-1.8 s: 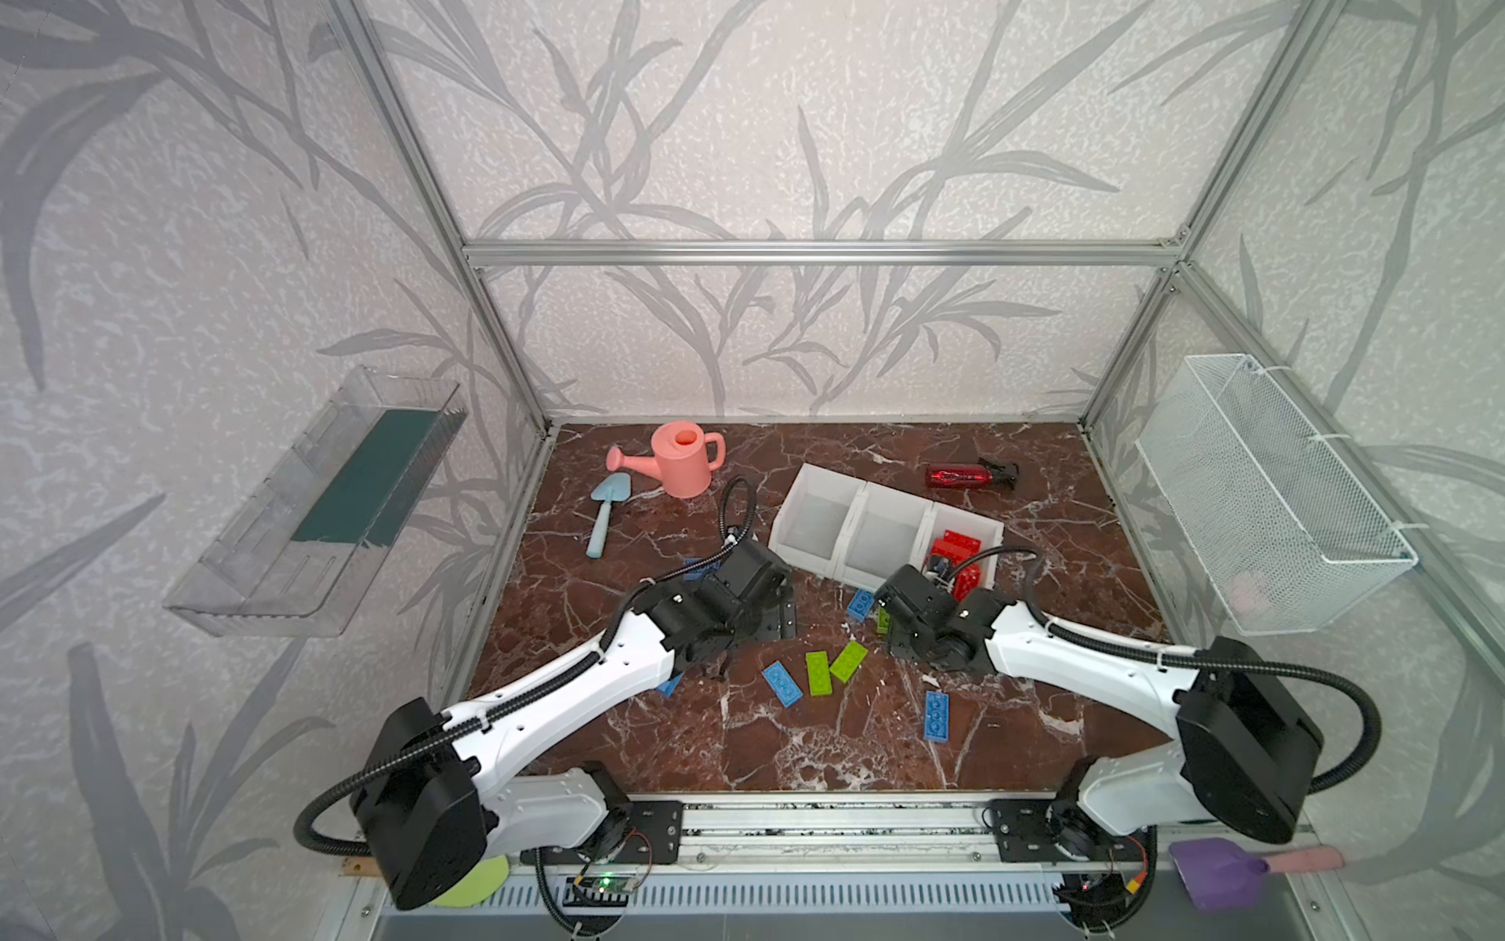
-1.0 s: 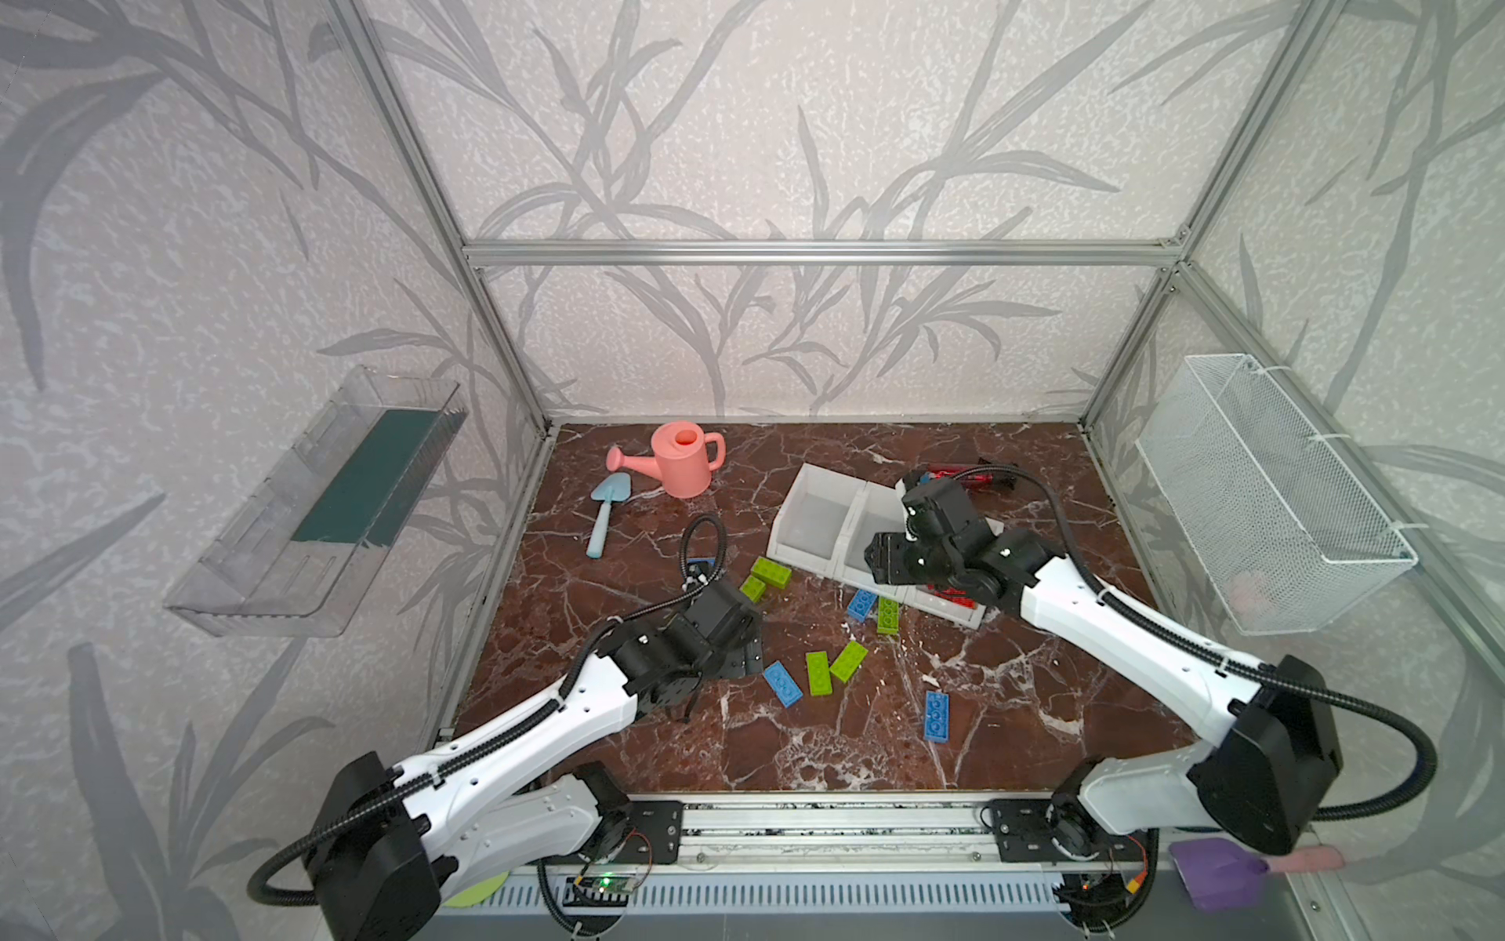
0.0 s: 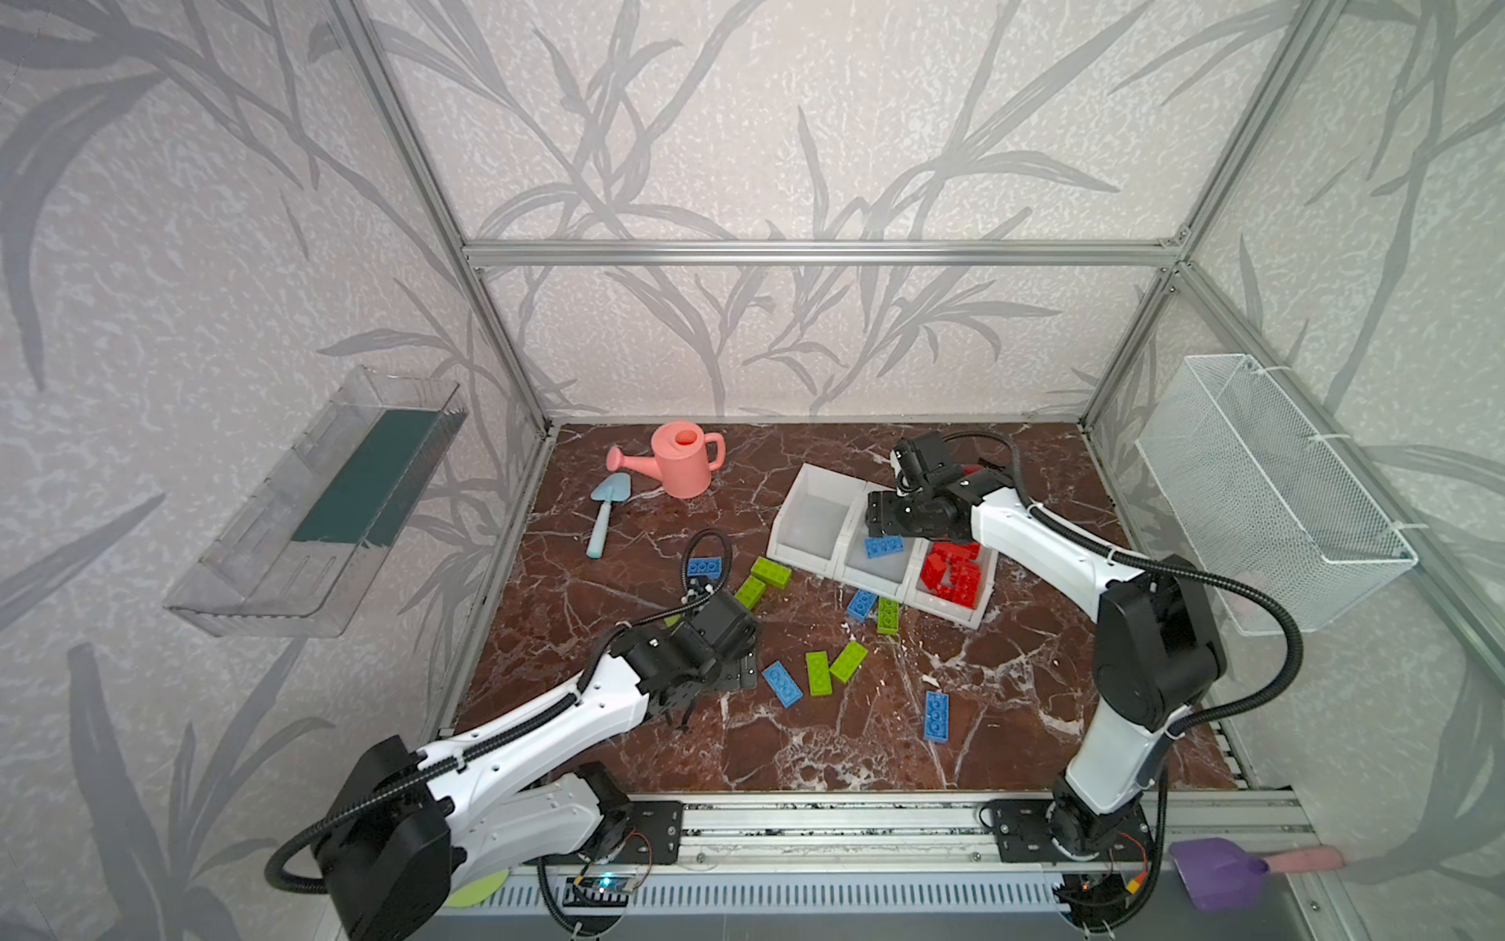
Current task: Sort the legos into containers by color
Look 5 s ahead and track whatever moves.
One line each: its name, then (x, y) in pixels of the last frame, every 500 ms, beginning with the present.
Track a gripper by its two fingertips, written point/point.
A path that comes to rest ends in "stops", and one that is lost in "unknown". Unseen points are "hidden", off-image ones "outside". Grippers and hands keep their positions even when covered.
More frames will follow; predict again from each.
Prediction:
blue lego brick: (781, 682) (781, 682) (781, 682) (781, 682) hidden hidden hidden hidden hidden (884, 560) (889, 563)
robot's left gripper: (682, 663)/(743, 659) (701, 673)/(758, 667) (729, 670)/(785, 664) (746, 678)/(793, 674) (753, 688)/(786, 685) (754, 690)/(781, 688) (760, 683)/(778, 682) (803, 606)/(820, 606) (864, 542)/(881, 544) (880, 535)/(899, 537) (862, 537)/(901, 541)
robot's right gripper: (866, 518)/(908, 519) (871, 525)/(918, 525) (884, 545)/(930, 543) (891, 552)/(936, 550) (891, 558)/(935, 555) (892, 561)/(937, 559) (897, 565)/(941, 563) (911, 592)/(956, 590) (924, 623)/(968, 622) (927, 645)/(973, 645) (921, 677)/(971, 674)

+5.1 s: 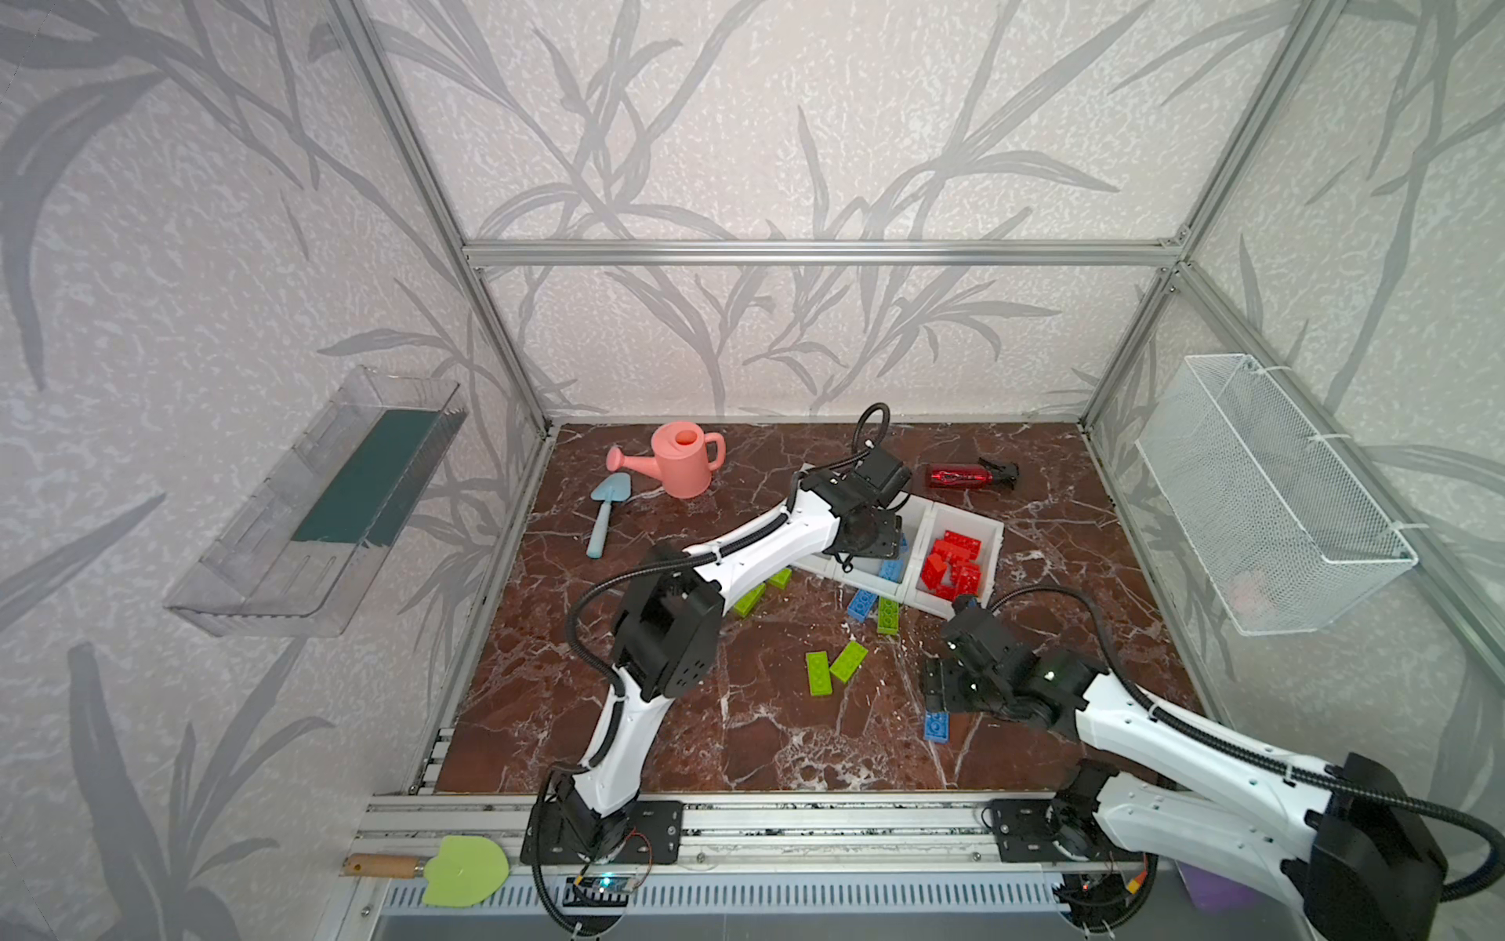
blue lego brick: (936, 715) (936, 715) hidden hidden hidden hidden hidden (876, 544) (863, 555) stops
robot's left gripper: (850, 542)/(891, 546) (810, 569)/(854, 570) (781, 587)/(825, 586) (759, 593)/(804, 589) (694, 587)/(757, 578) (640, 621)/(706, 608) (628, 655)/(690, 635) (643, 666)/(694, 648) (649, 673)/(696, 658) (650, 681)/(697, 667) (674, 677)/(709, 665)
robot's right gripper: (921, 681)/(971, 681) (920, 704)/(968, 706) (915, 717)/(948, 718) (924, 709)/(944, 710) (912, 640)/(932, 640) (882, 565)/(900, 564) (876, 519)/(893, 519) (872, 517)/(902, 519) (876, 535)/(906, 537) stops

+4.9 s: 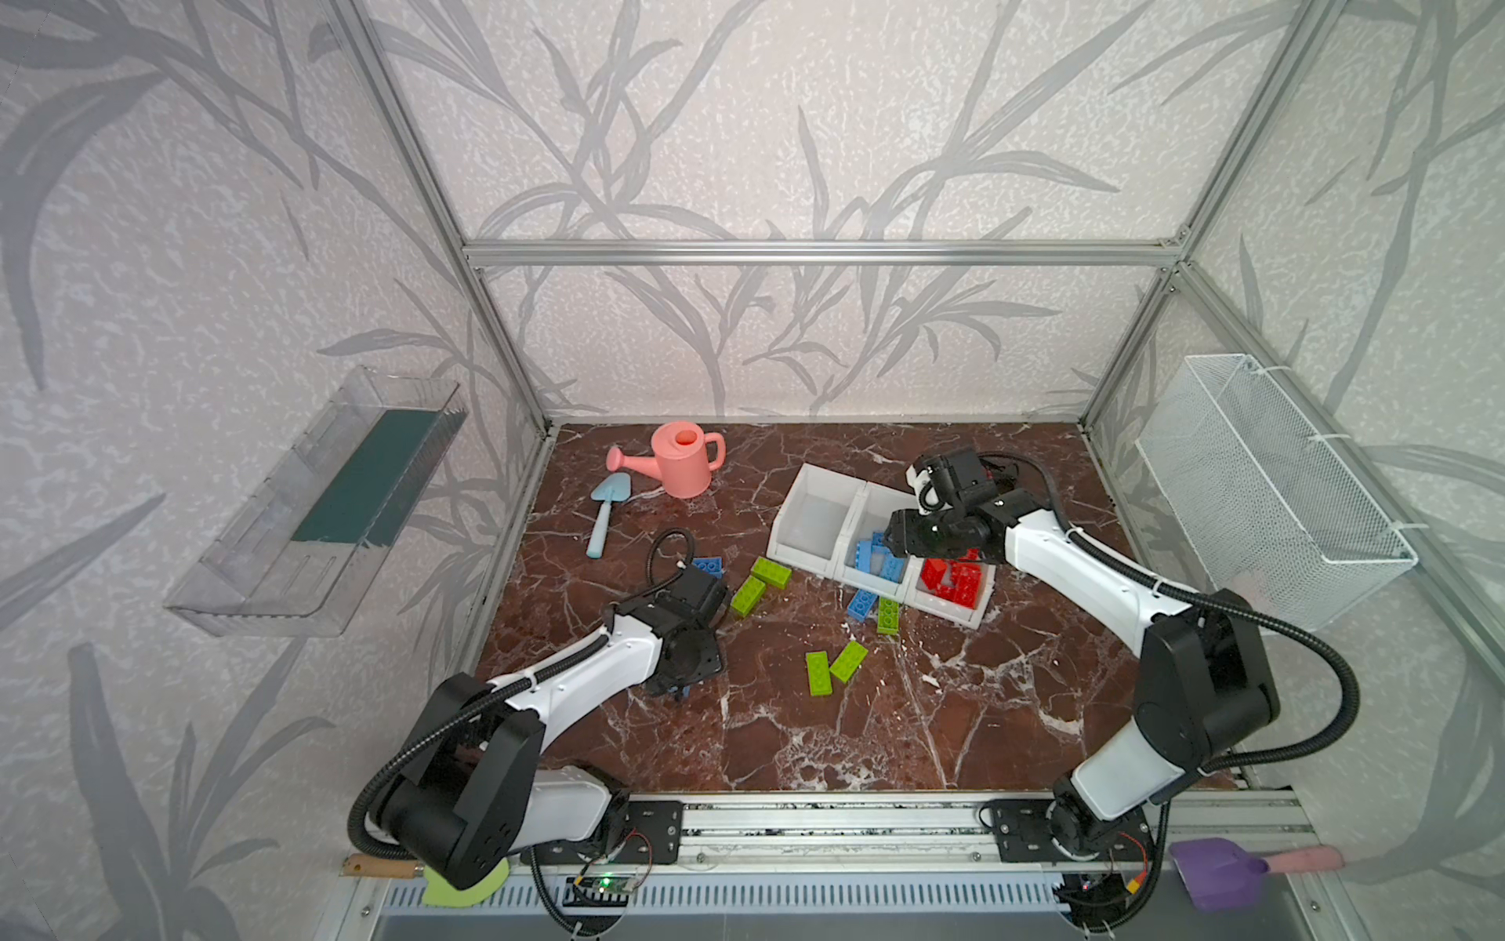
blue lego brick: hidden hidden (706, 668) (710, 663) (710, 663) hidden hidden hidden hidden (880, 553) (880, 553)
robot's left gripper: (670, 678)/(708, 665) (681, 676)/(705, 669) (695, 657)/(710, 652) (732, 604)/(746, 600) (698, 641)/(735, 633) (704, 660)/(726, 656) (735, 614)/(748, 612) (840, 519)/(852, 519) (878, 525)/(899, 525) (857, 531)/(907, 534) (770, 563)/(828, 561)
robot's right gripper: (884, 539)/(915, 541) (890, 542)/(921, 543) (903, 556)/(935, 557) (919, 583)/(951, 584) (916, 594)/(947, 594) (911, 594)/(942, 593) (912, 598)/(943, 598) (927, 616)/(958, 615) (934, 631)/(966, 631) (930, 642)/(971, 639) (876, 644)/(919, 632)

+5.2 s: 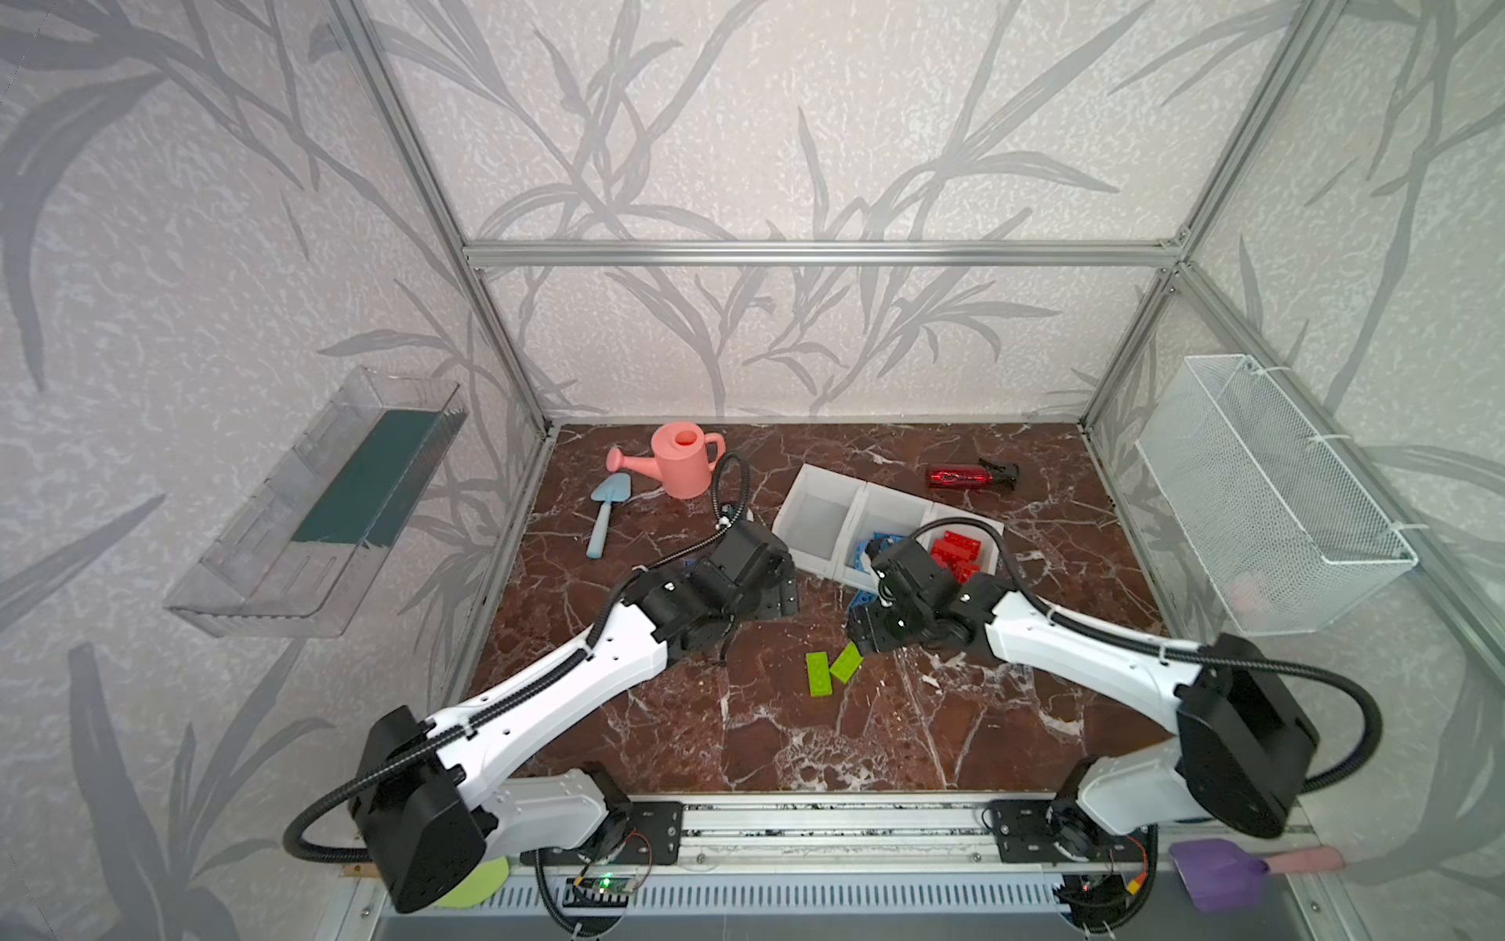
blue lego brick: (861, 605) hidden hidden hidden (830, 628) hidden hidden hidden (865, 543) stops
robot's left gripper: (730, 584)/(789, 581) (698, 596)/(759, 591) (697, 599)/(757, 595) (688, 606)/(748, 600) (687, 611)/(746, 605) (686, 613)/(745, 607) (685, 614)/(745, 608) (675, 621)/(735, 615) (662, 600)/(722, 587) (670, 566)/(725, 561) (677, 571)/(726, 570)
robot's right gripper: (848, 631)/(891, 619) (816, 612)/(857, 601) (796, 627)/(833, 614) (774, 632)/(824, 608) (802, 620)/(851, 592) (813, 629)/(846, 609) (820, 605)/(853, 590) (859, 531)/(896, 525) (862, 531)/(910, 525) (893, 623)/(938, 614) (899, 629)/(944, 618)

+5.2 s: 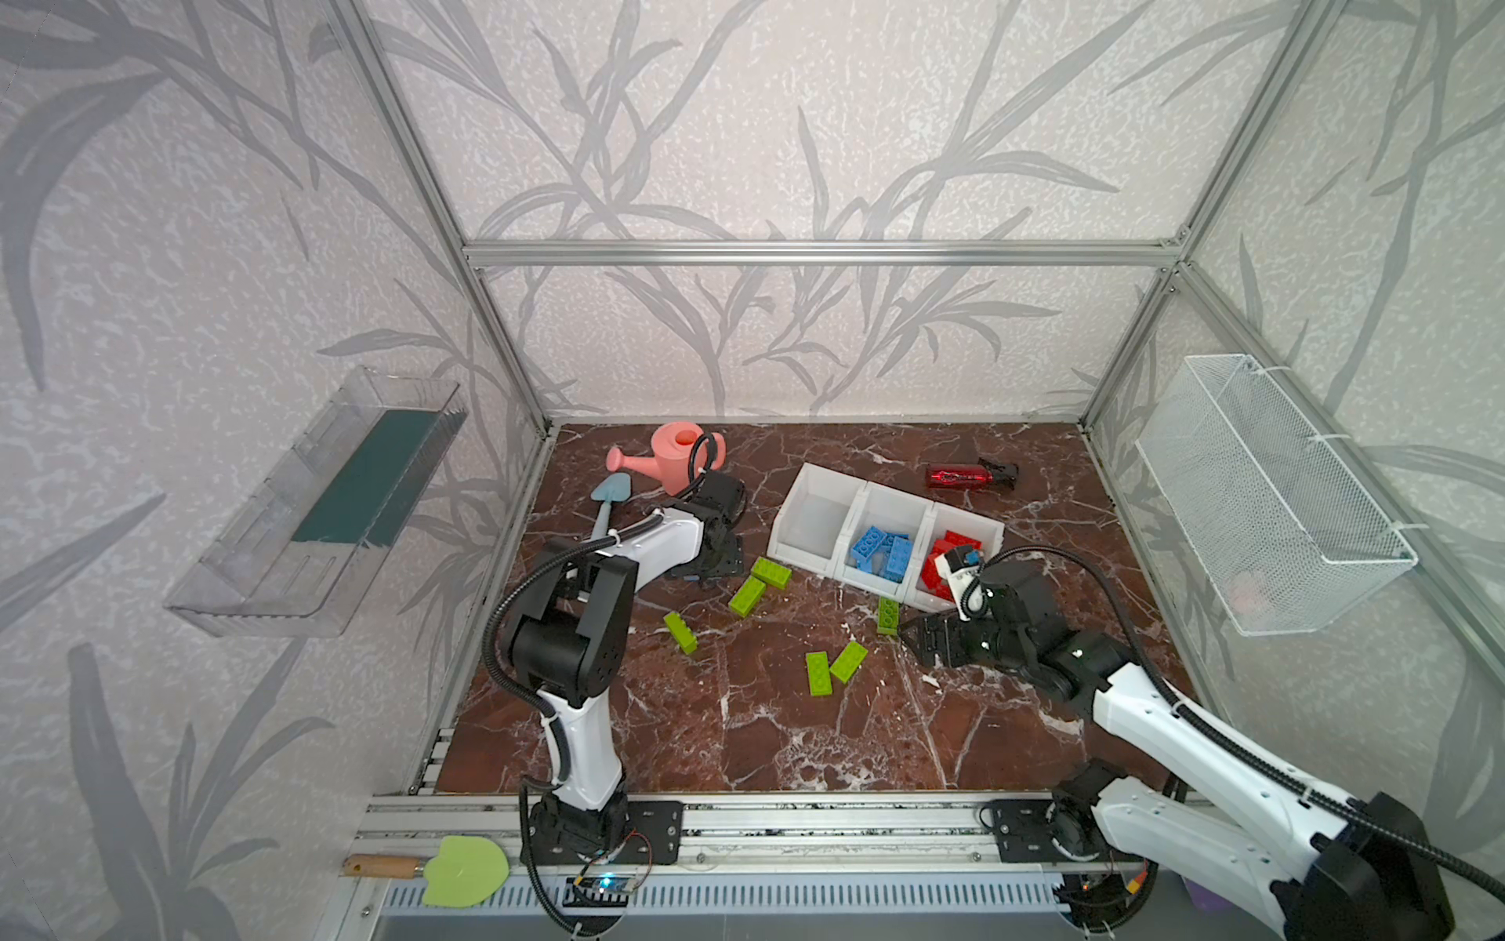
robot's left gripper: (682, 566)/(726, 565) (690, 565)/(723, 564) (761, 519)/(796, 523) (856, 520)/(889, 529) (869, 512)/(908, 524) (834, 524)/(883, 538) (756, 584)/(808, 593) (712, 634)/(764, 639) (707, 638)/(759, 641) (687, 639)/(740, 640) (682, 643)/(734, 642)
robot's right gripper: (898, 630)/(943, 620) (900, 631)/(944, 621) (908, 635)/(953, 624) (924, 643)/(969, 636) (927, 651)/(974, 647) (910, 665)/(958, 661) (869, 631)/(918, 635) (865, 618)/(904, 623) (867, 620)/(889, 622) (855, 632)/(875, 631) (785, 558)/(803, 554)

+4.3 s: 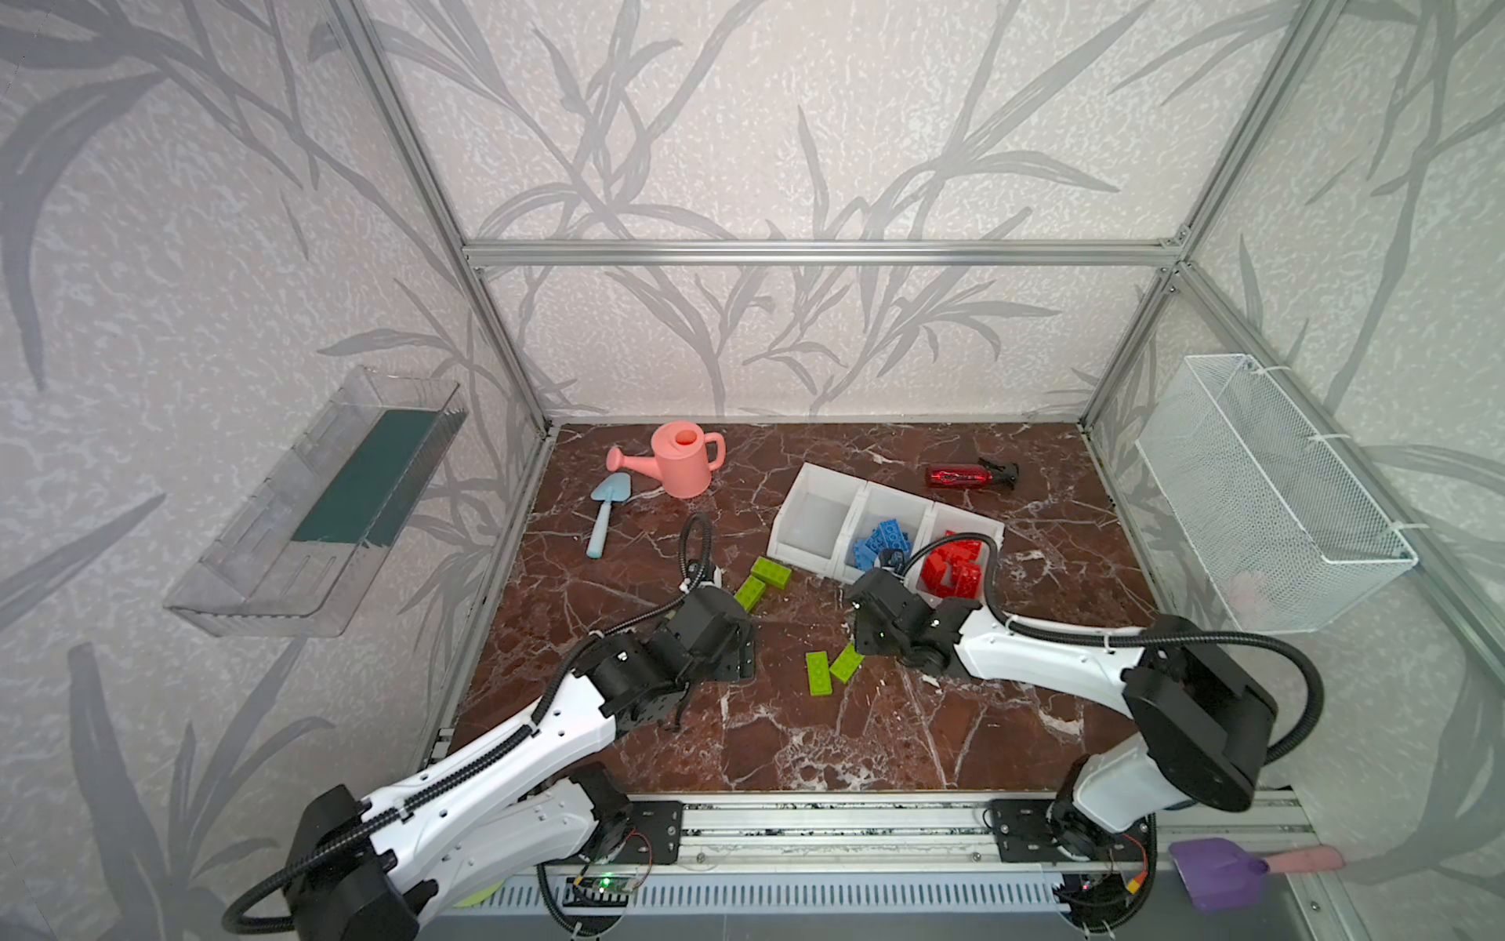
robot's left gripper: (698, 637)/(751, 639) (683, 637)/(736, 635) (678, 651)/(730, 650) (662, 653)/(719, 648) (634, 647)/(688, 630) (654, 640)/(691, 627) (678, 634)/(692, 629) (707, 572)/(718, 569) (786, 504)/(796, 502) (807, 497)/(822, 496) (797, 503)/(831, 502)
robot's right gripper: (862, 624)/(881, 625) (814, 605)/(833, 600) (797, 525)/(815, 524) (803, 516)/(833, 517) (831, 538)/(862, 538) (889, 596)/(920, 592) (898, 610)/(929, 605) (902, 622)/(933, 616) (908, 651)/(947, 642) (920, 666)/(959, 656) (913, 677)/(955, 665)

